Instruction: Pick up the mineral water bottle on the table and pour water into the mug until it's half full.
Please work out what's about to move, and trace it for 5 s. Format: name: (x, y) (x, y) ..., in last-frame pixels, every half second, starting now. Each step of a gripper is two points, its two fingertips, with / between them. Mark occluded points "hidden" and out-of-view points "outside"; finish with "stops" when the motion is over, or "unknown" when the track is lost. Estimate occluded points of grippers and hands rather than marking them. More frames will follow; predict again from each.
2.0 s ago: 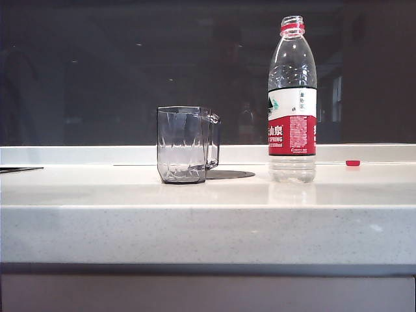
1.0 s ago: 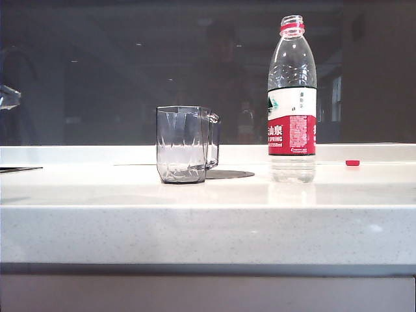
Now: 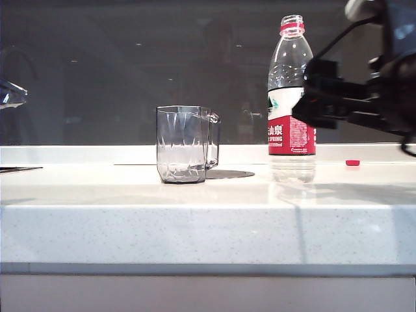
clear water bottle with red and white label: (292, 101) (289, 101) (290, 101) (291, 97) (288, 90) (276, 88) (274, 90) (276, 92) (278, 85) stops
robot's left gripper: (24, 96)/(24, 96) (24, 96)/(24, 96) (24, 96)/(24, 96) (24, 96)/(24, 96) (24, 96)/(24, 96) (18, 98)/(18, 98) stops
robot's right gripper: (294, 110)/(351, 116) (262, 120)/(313, 126) (261, 122)/(310, 126) (271, 122)/(299, 125) (275, 107)/(301, 98) (275, 108)/(290, 87) (276, 114)/(284, 89) (282, 107)/(286, 81) (285, 103)/(286, 76) (286, 99)/(285, 81) (286, 99)/(285, 81)

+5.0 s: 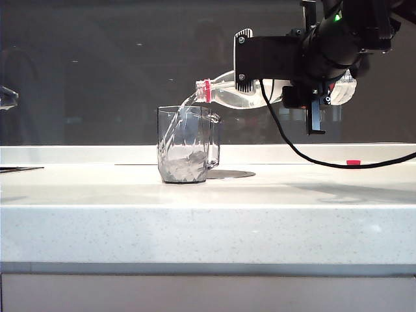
clear water bottle with red and white label: (278, 87) (279, 85) (279, 85) (278, 82) (284, 83) (295, 90) (302, 95) (304, 99) stops
robot's left gripper: (15, 99)/(15, 99) (15, 99)/(15, 99) (15, 99)/(15, 99) (15, 99)/(15, 99) (15, 99)/(15, 99) (15, 99)/(15, 99) (15, 99)/(15, 99) (15, 99)/(15, 99) (15, 99)/(15, 99) (4, 102)/(4, 102) outside
robot's right gripper: (286, 99)/(285, 81) (287, 96)/(286, 78) (287, 96)/(286, 77) (286, 95)/(286, 77) (281, 94)/(291, 79) (263, 88)/(282, 87) (284, 113)/(307, 115) (278, 121)/(314, 125) (283, 128)/(333, 133) (299, 111)/(351, 121) (323, 38)/(357, 62)

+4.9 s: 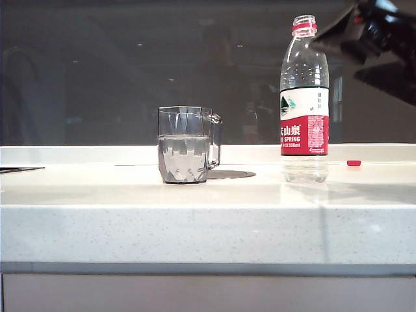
robot's right gripper: (312, 48)/(358, 77) (345, 33)/(346, 34) (341, 52)/(342, 53) (337, 95)/(337, 95) (380, 125)/(381, 125) outside outside outside outside stops

